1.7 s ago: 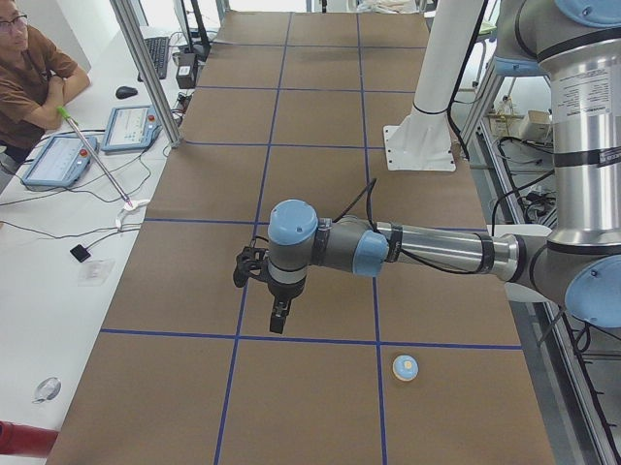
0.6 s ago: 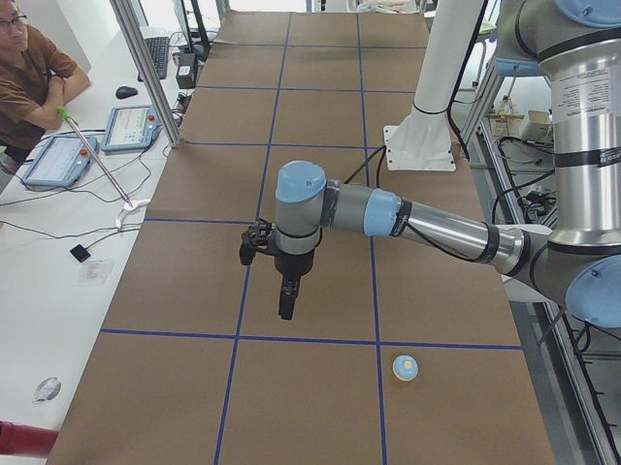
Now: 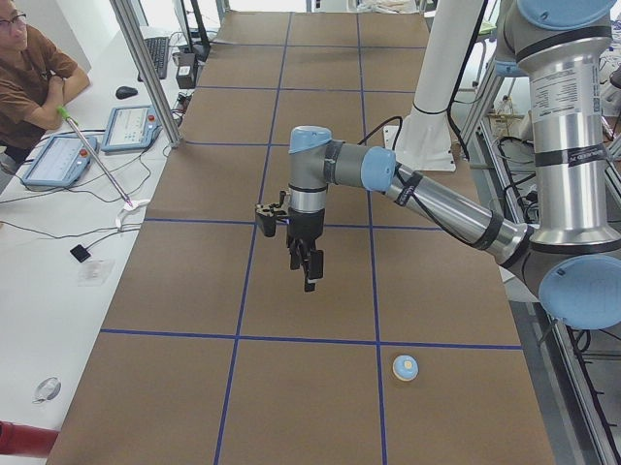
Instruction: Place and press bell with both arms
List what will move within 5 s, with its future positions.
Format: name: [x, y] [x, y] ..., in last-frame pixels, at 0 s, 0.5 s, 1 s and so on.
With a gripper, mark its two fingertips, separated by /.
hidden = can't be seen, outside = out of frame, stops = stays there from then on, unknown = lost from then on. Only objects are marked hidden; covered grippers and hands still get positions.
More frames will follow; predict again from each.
robot's left gripper: [308, 291]/[296, 270] [344, 297]/[317, 288] [393, 318]/[360, 318] [415, 337]/[380, 340] [417, 353]/[384, 355] [419, 352]/[387, 353] [421, 351]/[389, 351] [423, 361]/[390, 362] [423, 368]/[390, 369] [420, 370]/[388, 371] [418, 376]/[393, 377]

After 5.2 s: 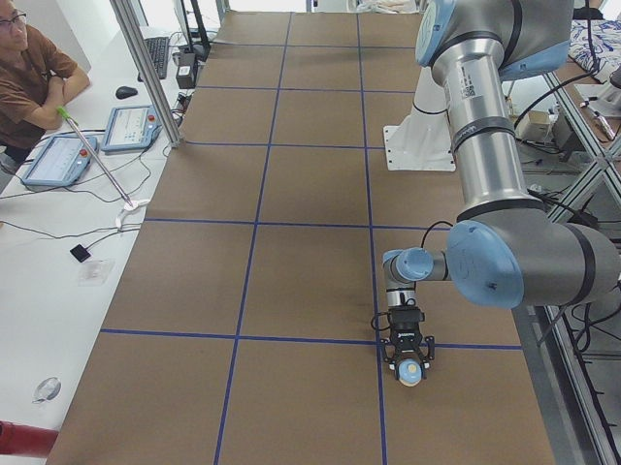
small blue bell: [409, 372] [416, 354] [379, 304] [313, 233] [267, 176] [266, 150] [268, 132] [275, 133] [277, 135] [280, 137] [283, 139]
robot's left gripper: [422, 379]/[398, 379] [431, 357]/[405, 357] [377, 307]/[355, 304] [291, 240]/[278, 232] [263, 182]/[261, 170] [261, 146]/[263, 133] [263, 140]/[267, 128] [270, 138]/[275, 128] [271, 141]/[276, 132] [275, 142]/[280, 132] [274, 131]/[281, 117]

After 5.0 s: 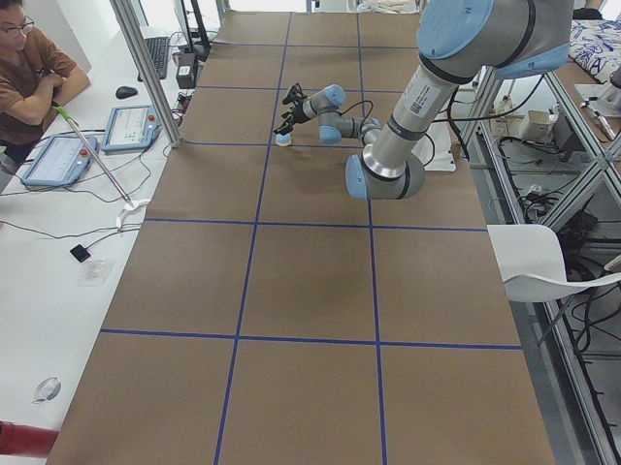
robot's left gripper: [275, 132]/[283, 119] [235, 132]/[243, 117] [210, 162]/[221, 146] [210, 190]/[223, 172] [217, 208]/[231, 187] [221, 217]/[235, 196] stops
robot's right gripper: [318, 9]/[315, 3] [308, 5]/outside [279, 30]/[279, 22] [273, 76]/[277, 68] [279, 104]/[279, 104] [277, 121]/[277, 121] [279, 128]/[279, 128] [282, 132]/[282, 132] [281, 134]/[281, 134] [277, 124]/[277, 124] [273, 111]/[275, 106]

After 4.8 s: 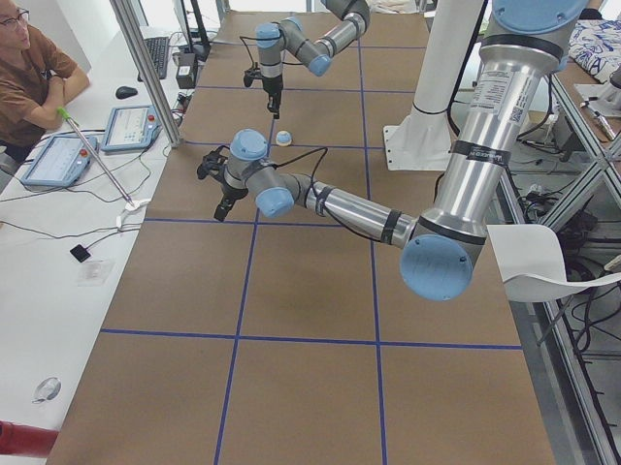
robot's left gripper: [221, 218]/[236, 197] [223, 226]/[237, 204] [219, 250]/[237, 228] [220, 293]/[241, 269] [244, 339]/[261, 308] [266, 351]/[280, 317] [274, 352]/[286, 318] [277, 353]/[289, 318] stops
robot's right gripper: [275, 115]/[275, 114] [274, 93]/[277, 83] [279, 60]/[278, 49] [292, 27]/[289, 18] [307, 7]/outside [314, 5]/outside stops

